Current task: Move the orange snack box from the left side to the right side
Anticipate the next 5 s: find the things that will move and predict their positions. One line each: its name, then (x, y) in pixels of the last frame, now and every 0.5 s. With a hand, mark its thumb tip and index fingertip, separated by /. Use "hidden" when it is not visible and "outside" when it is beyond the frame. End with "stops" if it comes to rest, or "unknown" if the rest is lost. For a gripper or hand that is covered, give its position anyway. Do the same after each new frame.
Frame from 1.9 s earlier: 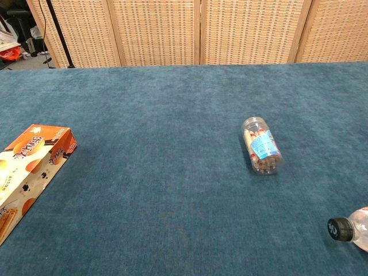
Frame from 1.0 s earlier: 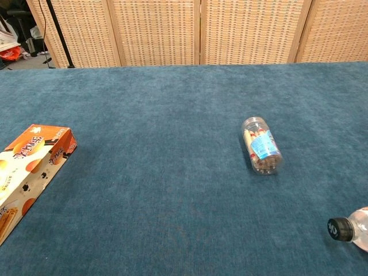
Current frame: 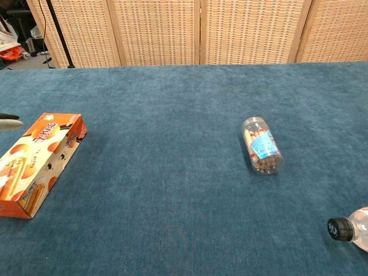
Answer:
orange snack box: (40, 162) (72, 123) (85, 109) (85, 109) (85, 109) (85, 109) (103, 109) (141, 107) (176, 106) (198, 106) (209, 107)
left robot hand: (0, 202)/(23, 124) (47, 148)/(71, 82) (66, 125)/(84, 66) (20, 109)/(27, 55) (5, 84)/(28, 64) (33, 85)/(53, 77) (72, 91)/(87, 82) (116, 92)/(127, 80) (155, 90)/(162, 77) (181, 85)/(187, 73) (189, 68)/(193, 56)

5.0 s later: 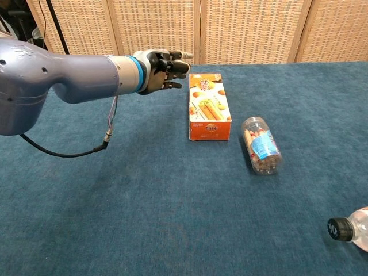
orange snack box: (209, 107) (209, 107) (209, 107) (209, 107) (209, 107) (209, 107) (210, 107) (207, 98) (205, 92) (205, 92) (208, 92)
left robot hand: (189, 68)/(193, 56) (101, 38)/(97, 0) outside outside outside outside outside outside outside outside outside
right robot hand: outside outside outside (262, 108)/(209, 43) (204, 109)/(157, 51) (191, 133)/(152, 87) (210, 128)/(171, 83) (207, 105)/(176, 58) (198, 64)/(176, 42) (177, 35)/(164, 53) (165, 69)/(157, 85)

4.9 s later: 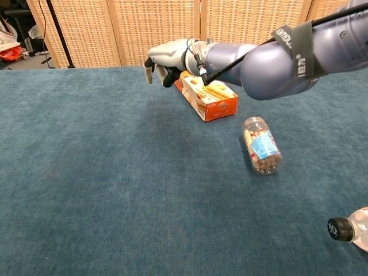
orange snack box: (205, 92) (222, 92) (246, 94) (280, 99) (306, 104) (314, 105) (314, 105) (314, 105) (319, 108) (328, 115) (335, 123)
right robot hand: (159, 67)/(150, 83) (192, 77)/(186, 93) (228, 79)/(223, 97) (262, 75)/(259, 96) (285, 79)/(284, 102) (278, 66)/(273, 90) (283, 39)/(270, 57) (285, 45)/(270, 60) (289, 59)/(276, 77) (299, 64)/(285, 84) (308, 70)/(291, 90)

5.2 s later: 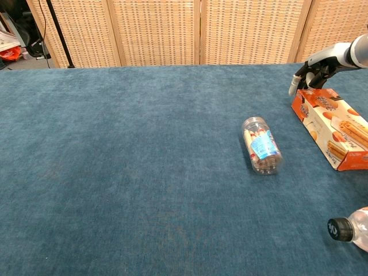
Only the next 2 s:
orange snack box: (338, 128) (343, 136) (349, 151) stops
right robot hand: (309, 74)/(290, 95) (319, 75)/(297, 97) (333, 86)/(309, 109) (326, 70)/(301, 48) outside

